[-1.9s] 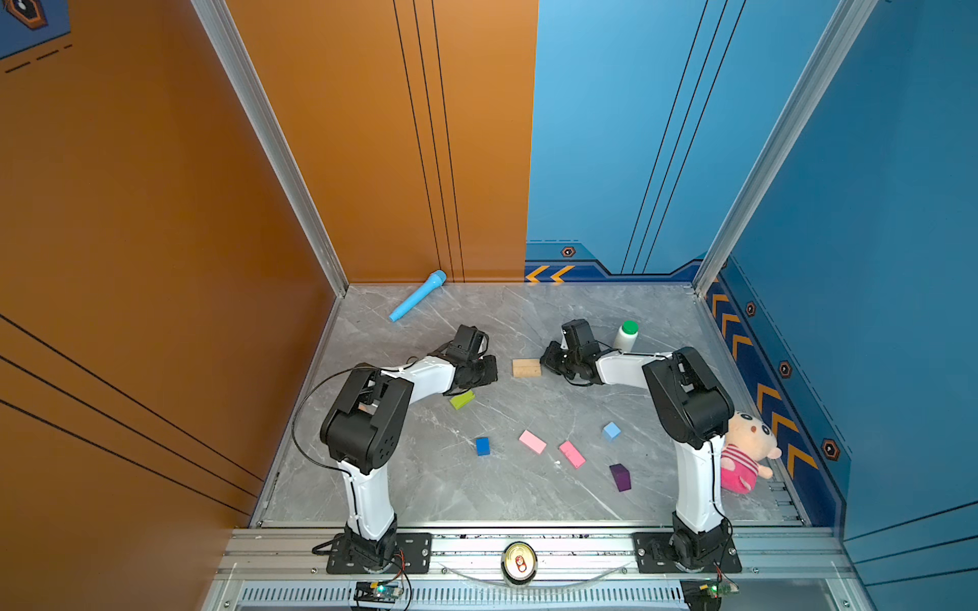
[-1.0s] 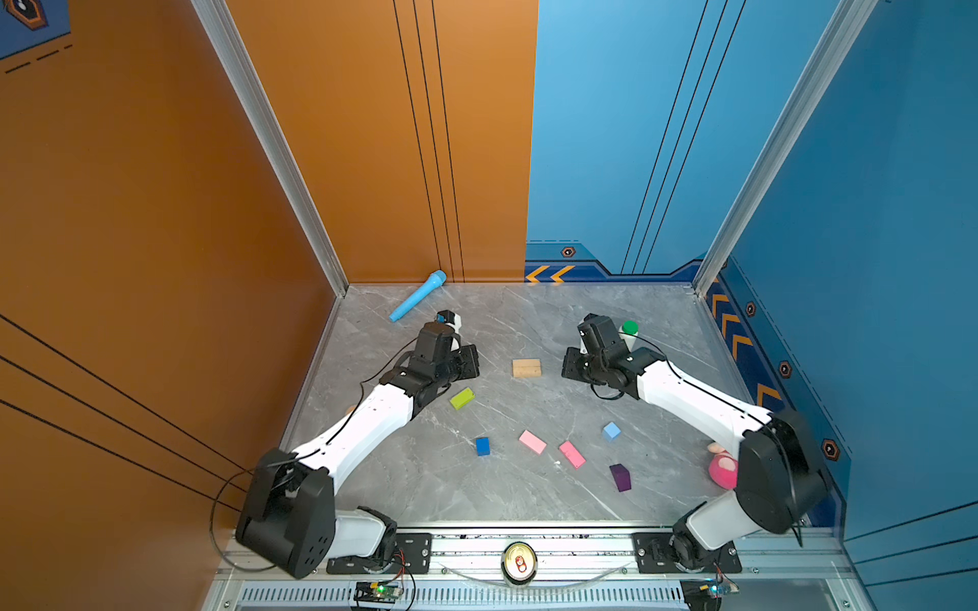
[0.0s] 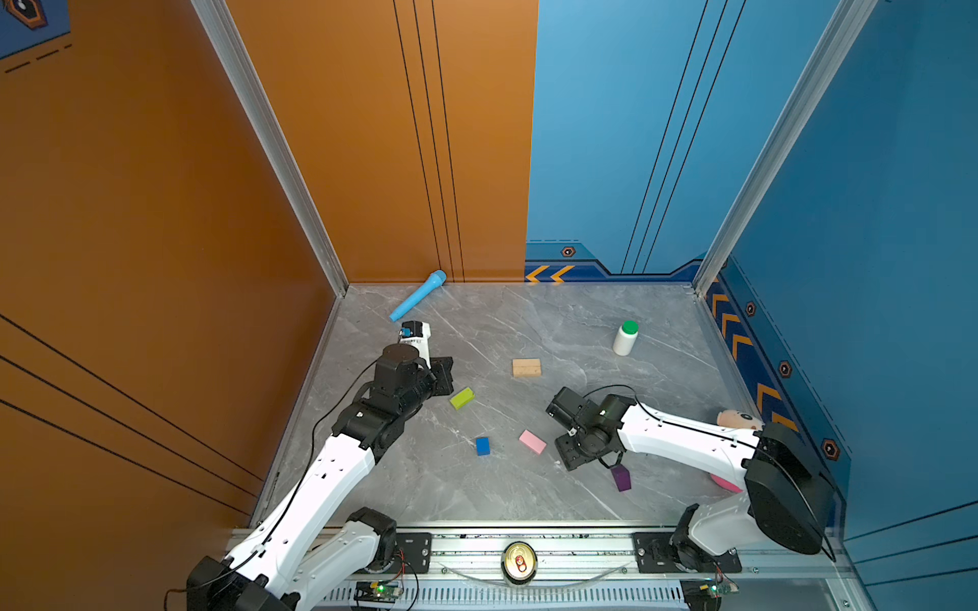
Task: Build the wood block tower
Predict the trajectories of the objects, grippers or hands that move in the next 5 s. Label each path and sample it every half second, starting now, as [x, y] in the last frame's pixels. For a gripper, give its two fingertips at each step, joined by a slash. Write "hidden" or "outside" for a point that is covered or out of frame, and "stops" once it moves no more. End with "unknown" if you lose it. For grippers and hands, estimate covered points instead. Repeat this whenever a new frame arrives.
robot's right gripper: [565, 458]/[589, 447] [567, 466]/[589, 455] [569, 463]/[578, 459] [557, 433]/[567, 430] [535, 389]/[545, 387] [533, 369]/[543, 368] stops

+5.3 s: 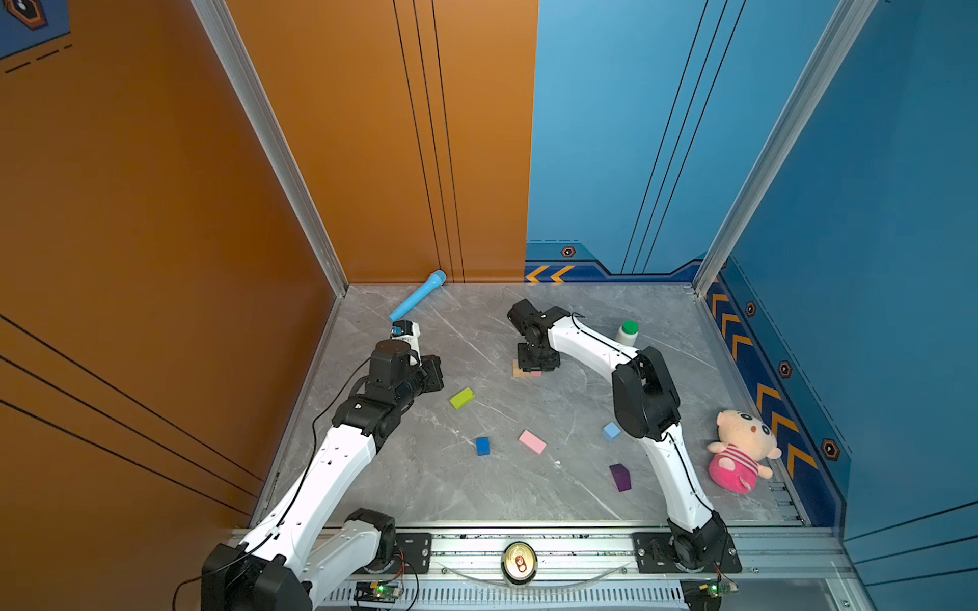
robot's left gripper: [436, 361]/[439, 360] [435, 361]/[438, 360] [438, 360]/[442, 359] [481, 383]/[498, 385] [508, 434]/[530, 438] [504, 441]/[529, 444] [502, 445]/[527, 447] [509, 443]/[536, 446] [515, 443]/[542, 446] stops
robot's right gripper: [529, 368]/[542, 368] [527, 367]/[543, 367] [531, 359]/[555, 359] [561, 389]/[561, 389] [554, 427]/[555, 427] [538, 438]/[539, 438] [536, 442]/[536, 442] [563, 427]/[563, 427] [598, 421]/[599, 421] stops

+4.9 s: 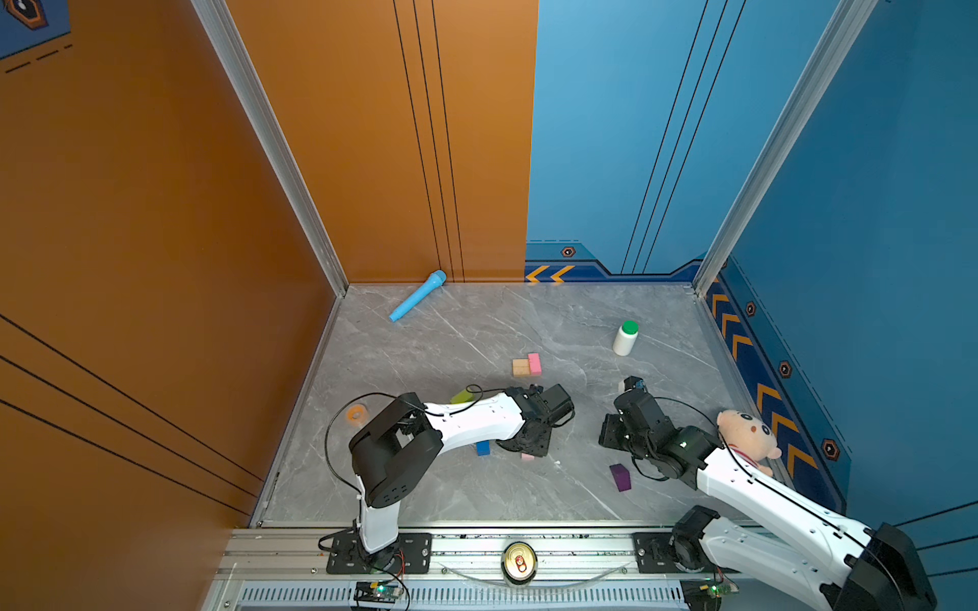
light pink block: [529, 448] [529, 448] hidden hidden hidden hidden hidden hidden [520, 365] stops
robot's left gripper: [519, 443]/[536, 447] [520, 445]/[534, 449] [521, 446]/[533, 449] [521, 443]/[532, 445] [504, 408]/[516, 407] [499, 362]/[509, 360] [513, 358]/[523, 357] stops
robot's right gripper: [604, 426]/[605, 426] [604, 427]/[605, 427] [605, 428]/[605, 428] [604, 430]/[604, 430] [587, 420]/[587, 420] [570, 396]/[570, 396] stops

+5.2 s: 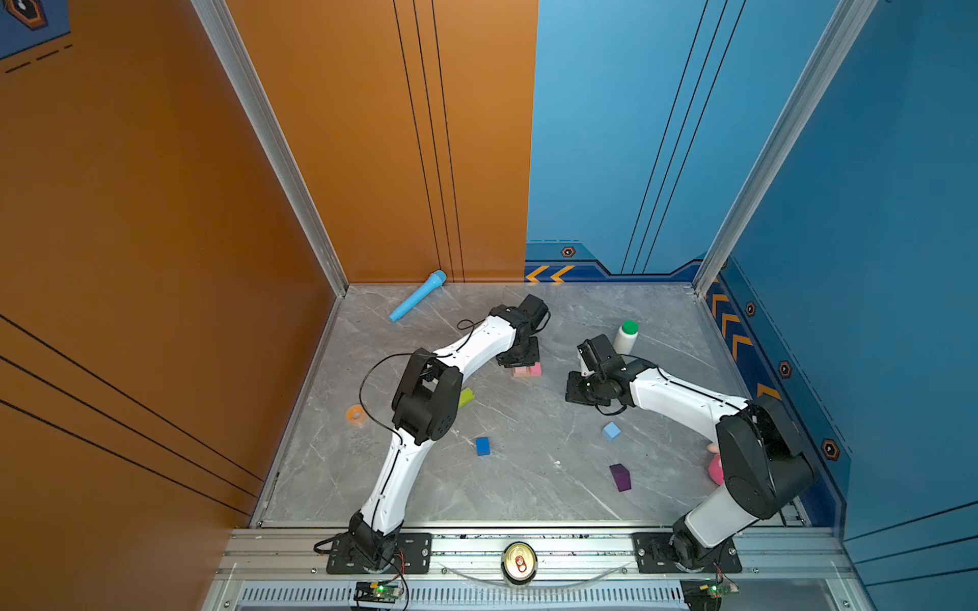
robot's right gripper: [570, 394]/[571, 394] [570, 394]/[571, 394] [570, 393]/[571, 393] [560, 375]/[573, 377] [543, 360]/[557, 364] [537, 360]/[551, 364] [534, 356]/[545, 360] stops

